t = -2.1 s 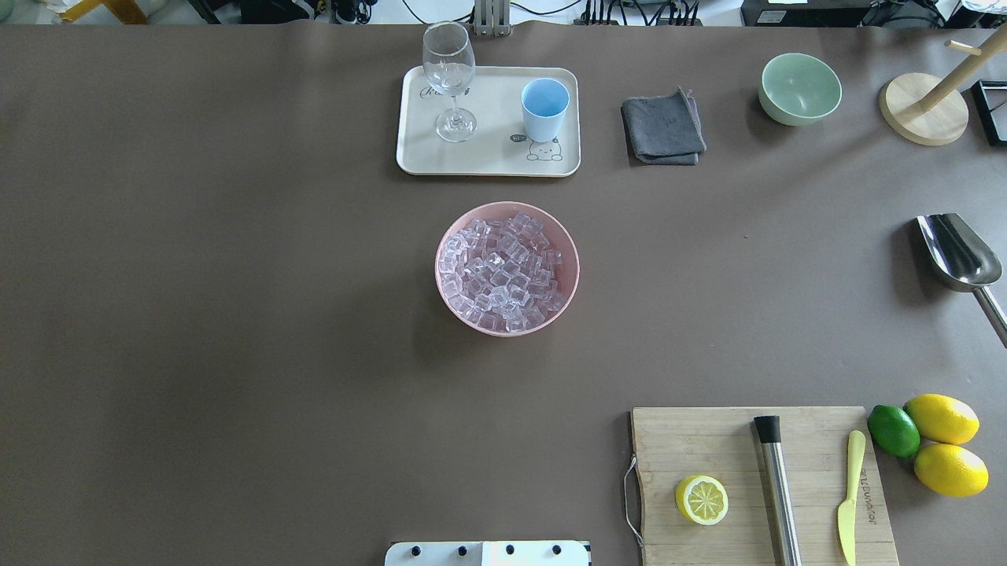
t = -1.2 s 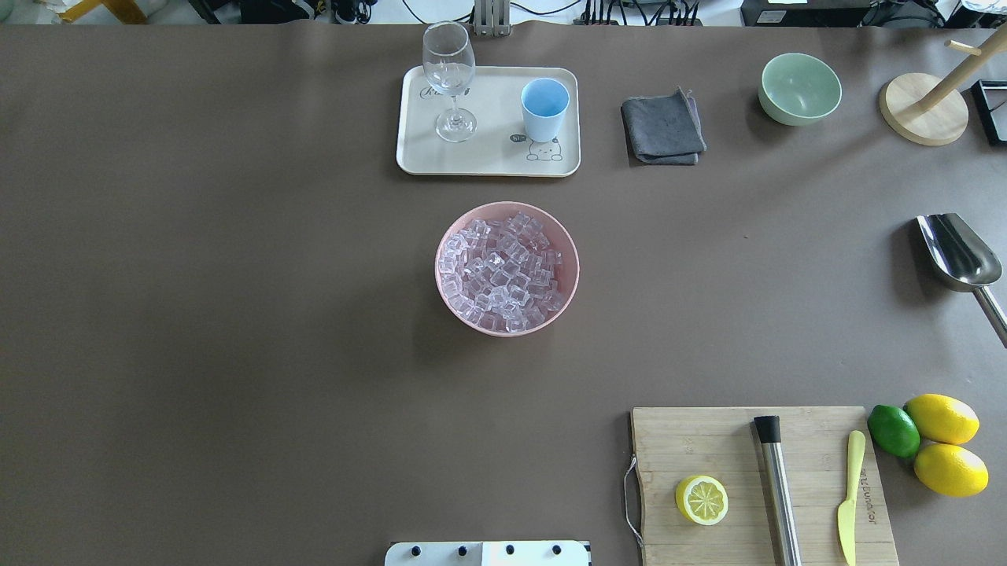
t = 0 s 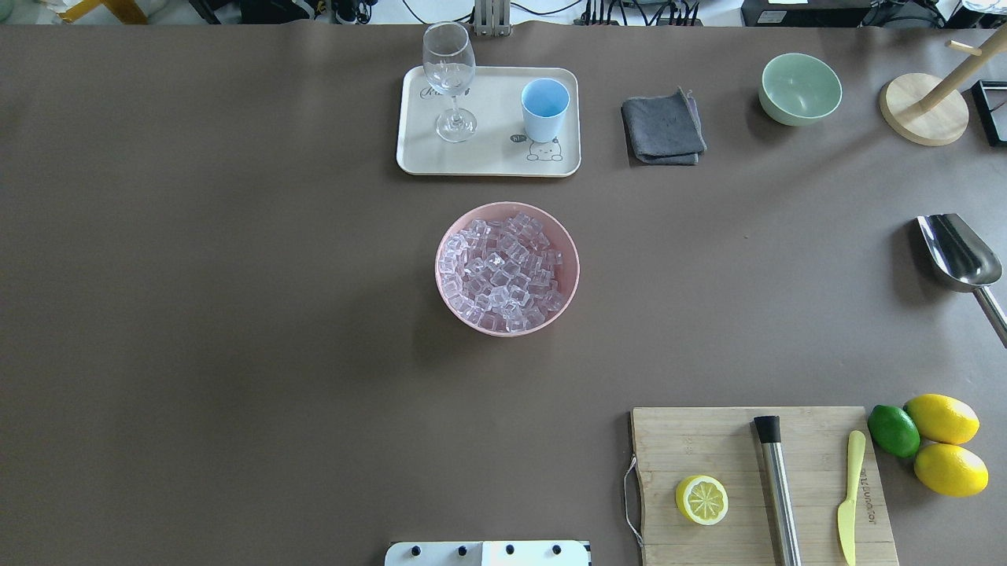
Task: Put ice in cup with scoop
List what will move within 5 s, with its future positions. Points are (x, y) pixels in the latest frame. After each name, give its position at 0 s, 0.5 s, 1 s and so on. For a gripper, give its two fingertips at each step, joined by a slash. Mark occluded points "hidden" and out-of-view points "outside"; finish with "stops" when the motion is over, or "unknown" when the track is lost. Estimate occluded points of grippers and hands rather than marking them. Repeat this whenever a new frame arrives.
metal scoop: (966, 270) (966, 270) (966, 270) (966, 270) (966, 270) (966, 270) (970, 269) (938, 229) (886, 179) (853, 159) (819, 147)
robot's left gripper: (6, 94)/(45, 139) (129, 153)/(138, 208) (234, 219)/(227, 276) (303, 253)/(292, 308) (359, 276)/(353, 332) (387, 277)/(382, 334) (403, 270)/(400, 326) (416, 261)/(416, 315) (427, 251)/(430, 304) (436, 249)/(440, 302) (436, 252)/(439, 305)
robot's right gripper: outside outside (987, 301)/outside (969, 315)/outside (963, 325)/outside (965, 331)/(997, 332) (970, 330)/(983, 331) (946, 294)/(959, 293) (898, 247)/(911, 243) (885, 233)/(897, 227) (868, 220)/(878, 212)

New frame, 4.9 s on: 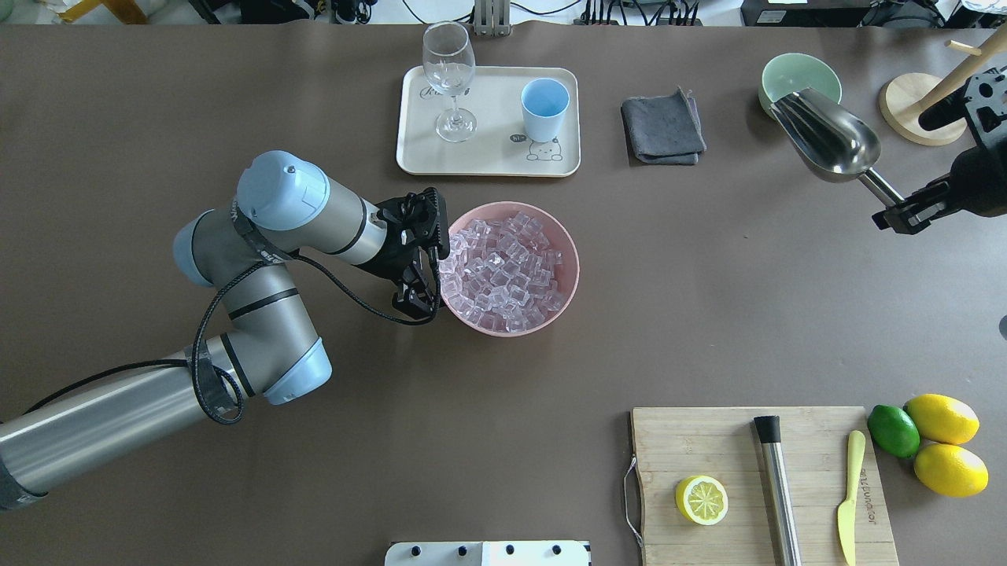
metal scoop: (837, 149) (754, 139) (704, 148) (655, 178) (606, 210) (576, 242) (562, 265) (556, 269) (550, 272) (546, 273) (542, 274)
robot's right gripper: (877, 223)/(888, 216) (816, 203)/(825, 192) (747, 214)/(754, 201) (719, 238)/(724, 223) (688, 238)/(692, 222) (658, 240)/(660, 224) (651, 261)/(652, 246) (642, 264)/(643, 249) (626, 268)/(627, 253) (630, 281)/(631, 266) (612, 290)/(615, 276)

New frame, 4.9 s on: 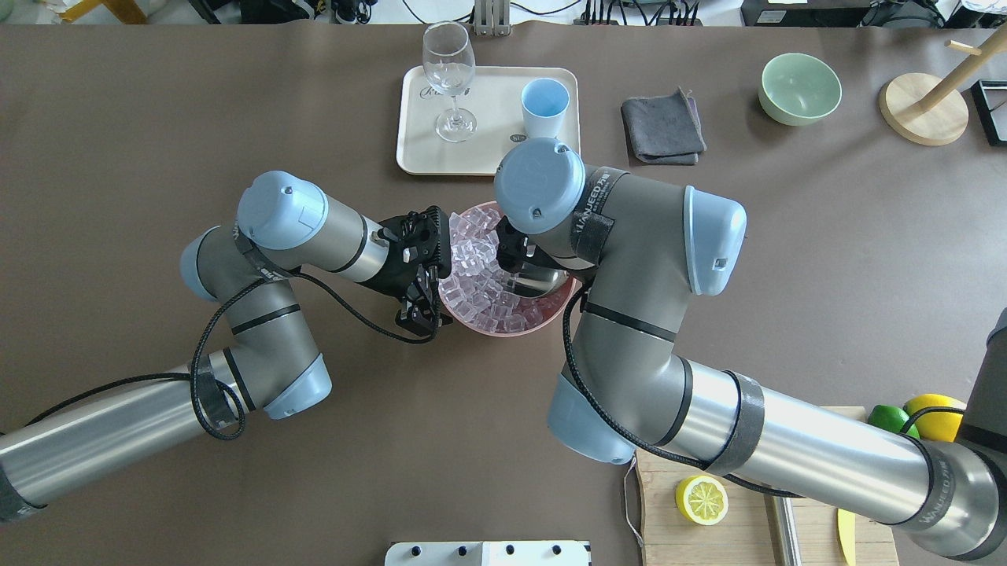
metal scoop: (543, 274) (540, 274) (539, 271) (534, 261) (527, 248) (533, 232) (556, 211) (590, 160) (598, 113) (593, 101) (597, 98)
small heap of clear ice cubes: (488, 261) (488, 259) (489, 255) (490, 247) (493, 235) (505, 224) (531, 201) (567, 150) (574, 104) (568, 94) (571, 91)
clear ice cube: (459, 225) (459, 220) (460, 219) (464, 214) (465, 201) (435, 198) (426, 197) stops
robot's left gripper: (444, 268)/(446, 321) (447, 267)/(449, 320) (447, 267)/(449, 320) (447, 267)/(449, 320) (448, 266)/(450, 319) (448, 265)/(450, 319) (447, 265)/(449, 319) (444, 260)/(446, 314) (439, 253)/(442, 306) (425, 237)/(427, 290) (401, 228)/(404, 281)
robot's right gripper: (615, 288)/(618, 274) (608, 291)/(611, 278) (604, 291)/(608, 277) (588, 288)/(592, 275) (594, 285)/(599, 272) (604, 273)/(610, 260) (619, 266)/(627, 254) (644, 229)/(653, 218) (648, 162)/(658, 153) (643, 152)/(651, 142) (668, 132)/(677, 122)

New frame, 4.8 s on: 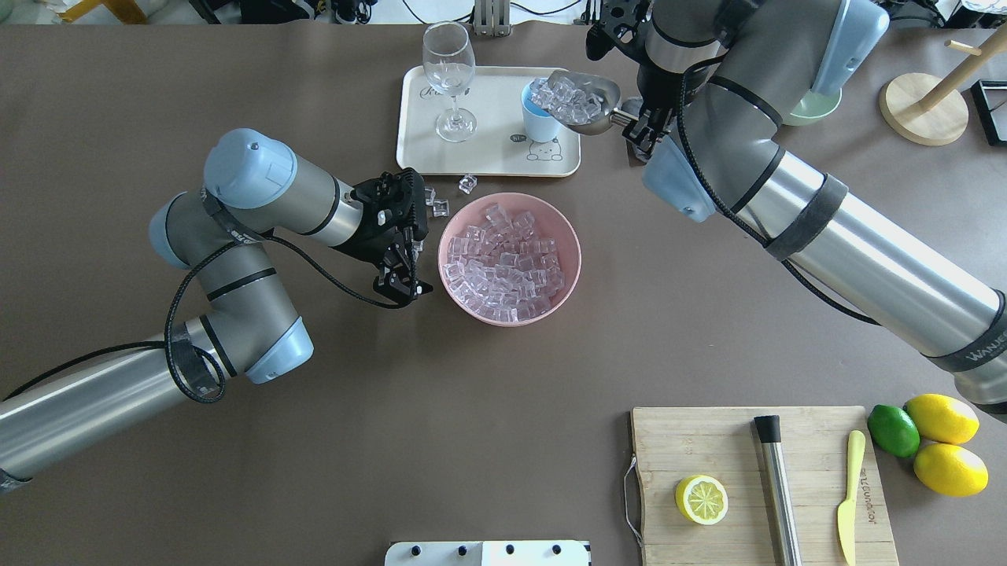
metal scoop: (593, 105) (601, 90) (606, 84) (607, 88) (629, 93) (690, 100) (745, 108) (811, 144) (918, 208) (967, 251) (969, 283)
small heap of clear ice cubes: (568, 99) (574, 83) (568, 79) (550, 90) (545, 98) stops
robot's left gripper: (417, 234)/(420, 286) (373, 225)/(377, 278) (275, 190)/(292, 242) (149, 158)/(182, 202) (77, 156)/(119, 190) outside outside outside stops
robot's right gripper: (660, 144)/(668, 134) (663, 123)/(672, 113) (660, 120)/(668, 110) (664, 122)/(672, 111) (672, 120)/(680, 109) (715, 128)/(723, 117) (807, 171)/(818, 163) (888, 233)/(903, 229) (972, 295)/(987, 293) (1000, 321)/outside (991, 317)/outside

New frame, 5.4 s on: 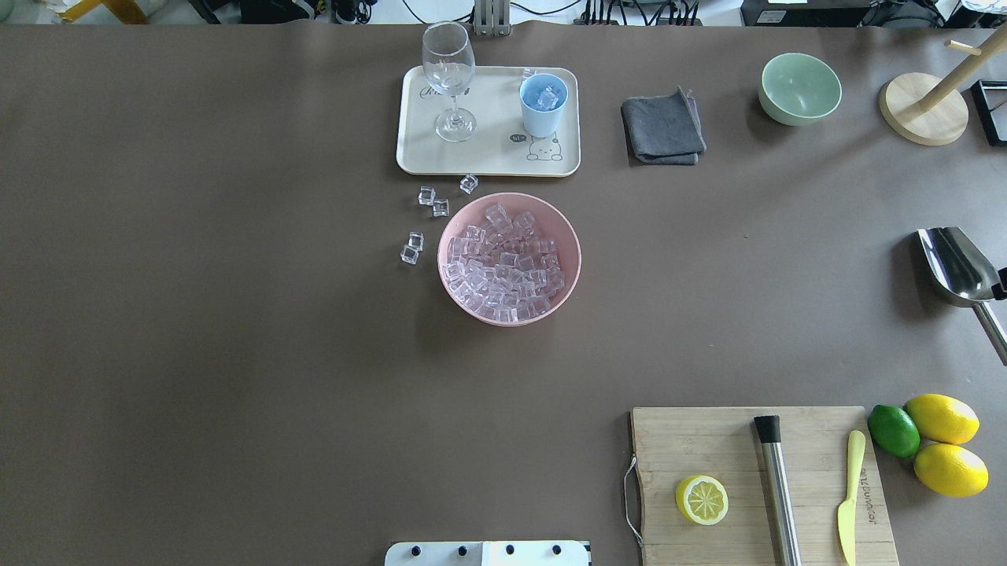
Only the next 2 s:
robot's right gripper: (994, 297)/outside outside outside outside outside

